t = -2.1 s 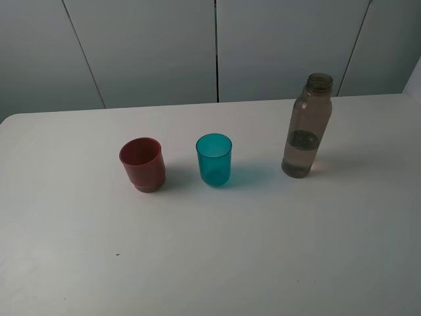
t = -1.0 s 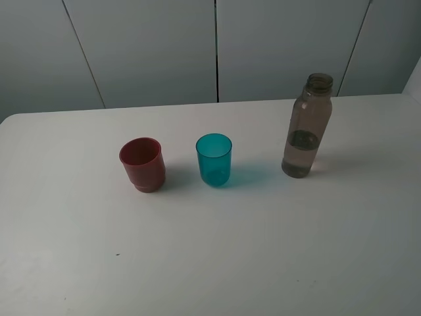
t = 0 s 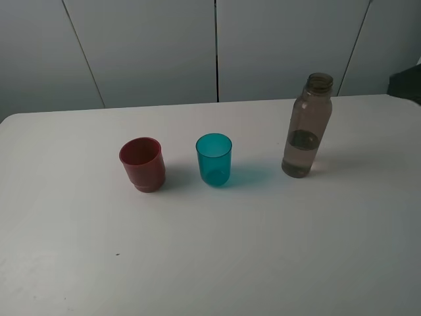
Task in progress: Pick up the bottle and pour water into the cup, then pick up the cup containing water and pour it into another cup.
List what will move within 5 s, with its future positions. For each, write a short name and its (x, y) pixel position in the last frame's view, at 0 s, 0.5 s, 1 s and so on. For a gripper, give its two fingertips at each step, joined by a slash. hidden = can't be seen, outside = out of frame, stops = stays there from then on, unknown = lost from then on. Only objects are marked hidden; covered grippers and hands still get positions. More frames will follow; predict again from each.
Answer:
smoky translucent bottle: (307, 126) (307, 126) (307, 126) (307, 126) (307, 126) (307, 126) (307, 126) (305, 124) (305, 124) (317, 106) (320, 104)
black robot gripper: (389, 78)/(420, 68) (361, 93)/(402, 85) (333, 108)/(383, 101) (310, 117)/(364, 111) (295, 121)/(344, 115) (284, 125)/(329, 119) (276, 121)/(318, 116) (279, 125)/(312, 120) (279, 125)/(311, 120) (290, 114)/(324, 103) (295, 119)/(325, 98)

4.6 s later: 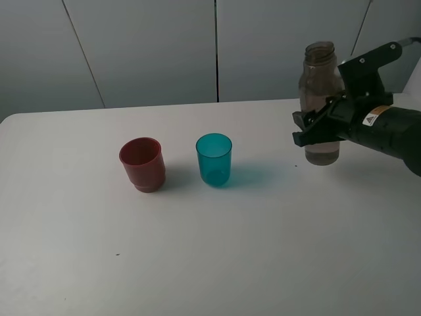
smoky translucent bottle: (321, 104) (320, 105) (319, 111) (311, 113) (303, 115) (285, 116) (278, 118) (279, 117) (273, 111) (275, 109) (274, 106)
black robot gripper: (293, 114)/(327, 99) (295, 121)/(324, 97) (300, 131)/(318, 99) (296, 131)/(309, 97) (292, 131)/(301, 96) (277, 134)/(281, 98) (271, 137)/(272, 100) (275, 136)/(270, 99) (270, 129)/(262, 93) (274, 128)/(262, 92) (274, 125)/(261, 89)

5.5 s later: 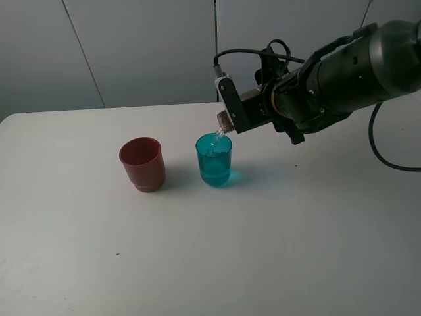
smoky translucent bottle: (272, 103) (272, 103) (272, 103) (267, 103) (268, 102) (289, 98) (310, 94) (320, 101) (325, 107) (326, 108) (328, 110)
black robot gripper: (274, 122)/(260, 87) (275, 122)/(260, 87) (275, 122)/(260, 87) (266, 124)/(255, 86) (262, 122)/(259, 86) (275, 113)/(288, 87) (288, 103)/(317, 89) (296, 106)/(329, 97) (299, 110)/(334, 103) (299, 100)/(344, 91) (308, 67)/(359, 58)

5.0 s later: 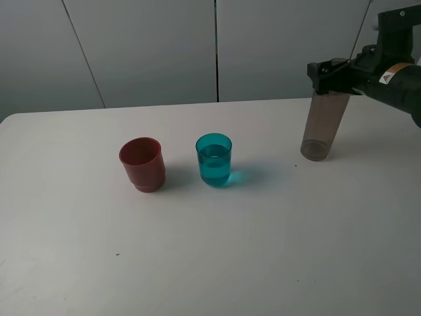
black robot gripper: (309, 65)/(360, 55) (284, 98)/(334, 76) (259, 132)/(307, 97) (237, 155)/(280, 121) (216, 179)/(253, 144) (212, 174)/(247, 141) (215, 177)/(245, 143) (211, 179)/(238, 145) (205, 175)/(231, 141) (203, 178)/(228, 144) (199, 175)/(223, 142)

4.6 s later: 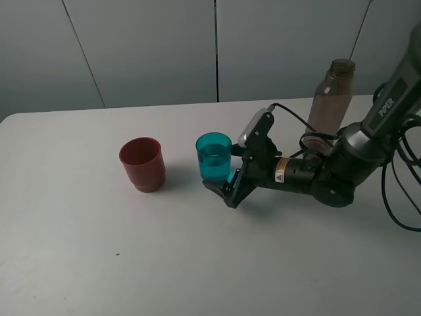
teal translucent cup: (214, 159) (214, 159) (214, 159) (214, 159) (213, 157) (213, 155) (216, 150) (213, 143) (205, 136) (197, 129) (189, 124)
black robot gripper: (203, 182)/(227, 147) (197, 173)/(222, 140) (192, 176)/(218, 143) (189, 174)/(216, 142) (191, 169)/(215, 142) (194, 166)/(214, 143) (198, 164)/(218, 139) (198, 159)/(217, 132) (192, 153)/(210, 124) (187, 147)/(204, 116) (180, 143)/(195, 110)

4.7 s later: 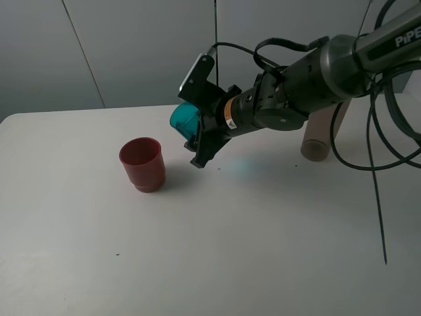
teal translucent cup: (193, 126) (185, 123) (176, 121) (173, 120) (170, 119) (168, 116) (168, 113) (170, 109) (170, 107) (169, 105) (169, 103)
black robot gripper: (185, 145)/(201, 113) (175, 142)/(191, 108) (166, 139)/(181, 104) (164, 139)/(177, 103) (163, 140)/(174, 102) (162, 138)/(171, 100) (163, 136)/(168, 95) (167, 133)/(168, 91) (169, 131)/(166, 89) (171, 129)/(165, 87) (173, 126)/(164, 85)

